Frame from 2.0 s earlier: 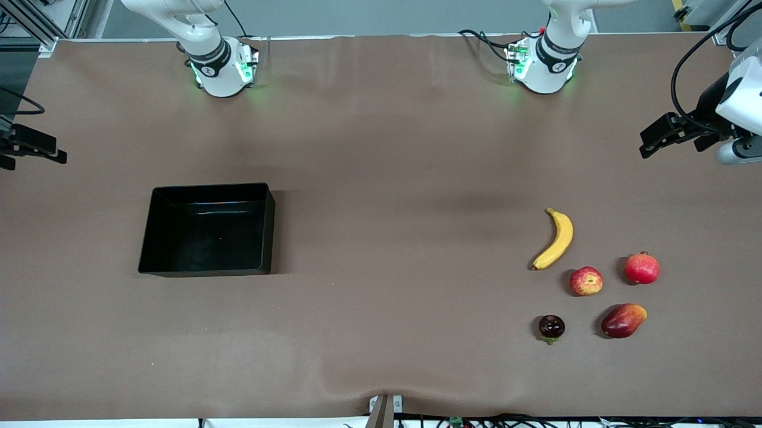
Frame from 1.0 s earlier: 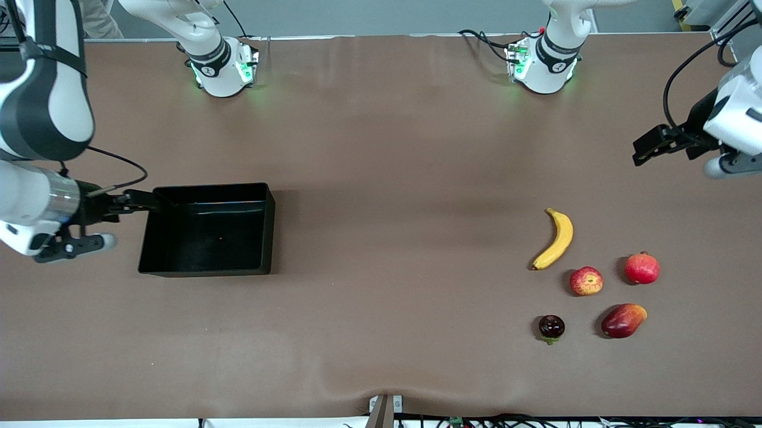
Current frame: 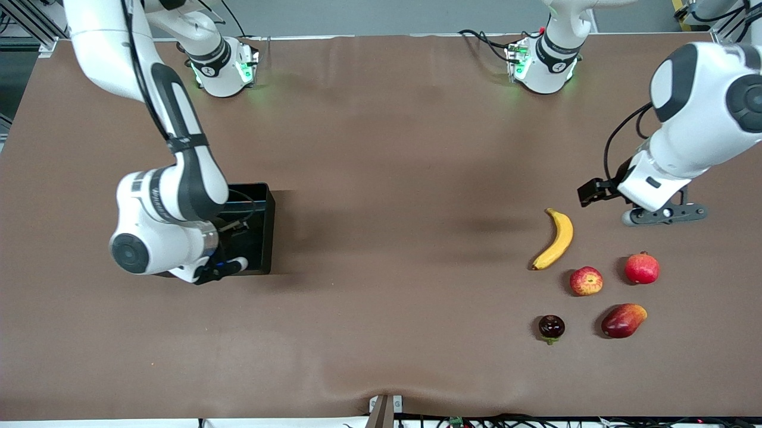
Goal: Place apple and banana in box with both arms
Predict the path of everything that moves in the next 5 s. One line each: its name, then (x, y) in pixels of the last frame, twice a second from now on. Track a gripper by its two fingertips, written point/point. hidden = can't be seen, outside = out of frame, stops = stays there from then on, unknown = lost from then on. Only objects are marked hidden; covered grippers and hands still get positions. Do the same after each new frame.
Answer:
black box: (207, 229) (207, 229) (207, 229) (208, 230) (217, 232) (239, 235) (271, 232) (299, 223) (312, 220) (326, 216) (331, 215)
red-yellow apple: (586, 281) (586, 281) (586, 281) (586, 281) (586, 281) (586, 281) (586, 281) (587, 280) (589, 277) (591, 274) (555, 252)
robot's left gripper: (584, 203)/(624, 200) (571, 208)/(610, 205) (557, 213)/(594, 215) (560, 228)/(595, 234) (585, 260)/(620, 266) (576, 275)/(609, 280) (574, 280)/(607, 285) (578, 280)/(609, 285) (582, 282)/(608, 287) (583, 275)/(611, 281) (551, 246)/(580, 249)
robot's right gripper: (227, 232)/(257, 221) (241, 230)/(269, 220) (253, 220)/(279, 213) (265, 217)/(273, 215) (271, 219)/(274, 219) (293, 217)/(295, 216) (328, 214)/(330, 214) (358, 206)/(361, 206) (372, 202)/(375, 202) (387, 202)/(389, 202) (386, 205)/(403, 204)

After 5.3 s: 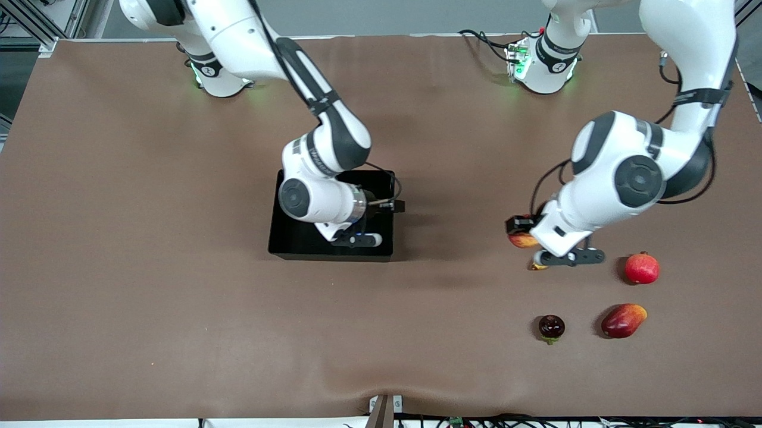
red-yellow apple: (524, 234) (467, 214) (411, 199) (375, 211) (362, 217) hidden hidden hidden hidden (360, 222) (360, 222)
robot's left gripper: (513, 233)/(542, 232) (456, 212)/(485, 206) (404, 199)/(432, 191) (362, 211)/(388, 202) (346, 217)/(371, 209) (349, 221)/(373, 214) (348, 223)/(374, 217) (348, 227)/(380, 218) (435, 230)/(475, 217) (526, 242)/(565, 243) (559, 237)/(594, 250)
robot's right gripper: (375, 209)/(402, 208) (317, 216)/(348, 215) (228, 211)/(267, 208) (150, 190)/(194, 189) (53, 175)/(103, 170) (16, 162)/(69, 159) outside/(33, 174) (16, 178)/(66, 175) (22, 168)/(71, 165) (23, 167)/(71, 164) (29, 156)/(77, 155)

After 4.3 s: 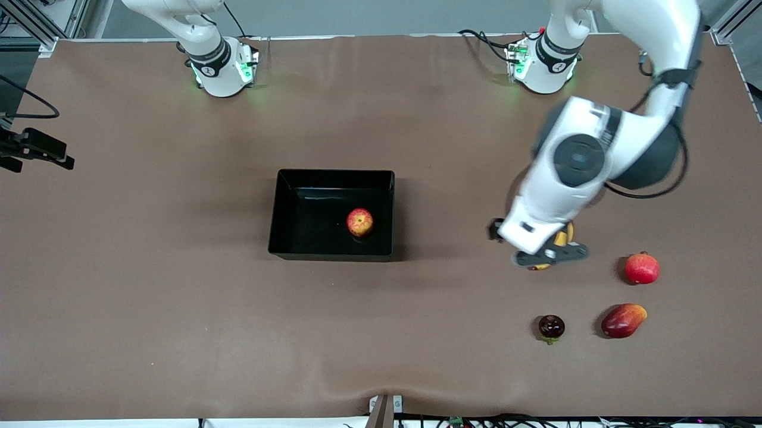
yellow banana: (557, 239) (557, 239) (557, 239) (557, 239) (550, 240) (530, 240) (462, 225) (396, 212) (352, 205) (328, 204) (319, 206)
robot's left gripper: (497, 238)/(538, 233) (556, 235)/(593, 246) (551, 242)/(580, 256) (552, 242)/(578, 256) (551, 245)/(565, 252) (529, 244)/(541, 252) (462, 229)/(477, 233) (389, 211)/(404, 212) (345, 201)/(359, 200) (326, 201)/(339, 200) (315, 206)/(329, 205)
robot's right gripper: (22, 167)/(70, 165) (23, 159)/(72, 156) (30, 151)/(80, 153) (22, 149)/(72, 150) (21, 147)/(68, 149) stops

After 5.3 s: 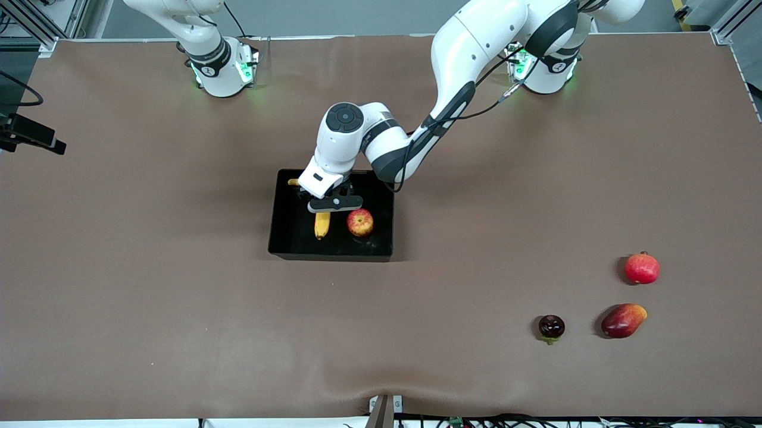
yellow banana: (316, 207) (316, 211) (317, 215) (316, 219) stops
robot's left gripper: (314, 207)/(327, 206) (312, 212)/(325, 211) (314, 216)/(327, 215) (313, 219)/(328, 218) (302, 221)/(333, 218) (336, 238)/(372, 229) (416, 254)/(455, 240) (507, 231)/(552, 219) (568, 220)/(617, 204) (640, 196)/(695, 184) (639, 174)/(694, 165)
robot's right gripper: (17, 147)/(62, 149) (17, 147)/(62, 150) (17, 147)/(62, 150) (10, 147)/(57, 149) (13, 147)/(60, 149) (10, 147)/(58, 148) (26, 148)/(74, 148) (25, 148)/(74, 148) (25, 147)/(74, 147) (37, 140)/(86, 139) (37, 144)/(89, 144)

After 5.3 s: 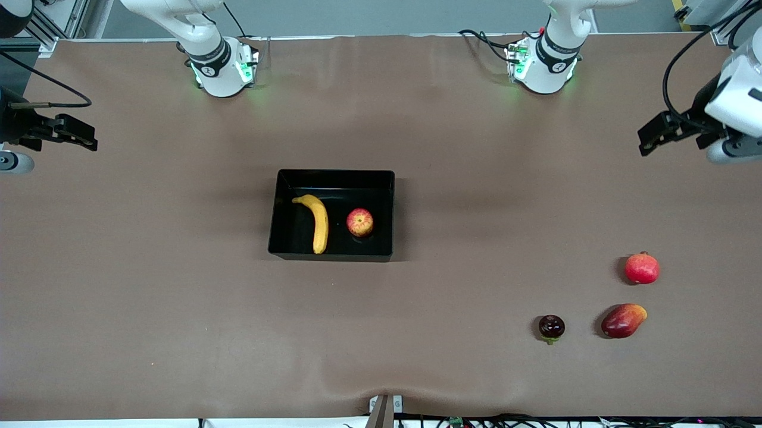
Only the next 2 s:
robot's left gripper: (642, 153)/(695, 147) (633, 134)/(685, 131) (631, 130)/(682, 127) (638, 130)/(690, 126) (638, 130)/(689, 126)
robot's right gripper: (42, 146)/(94, 146) (57, 137)/(105, 135) (60, 133)/(107, 131) (54, 127)/(101, 125) (53, 127)/(101, 125)

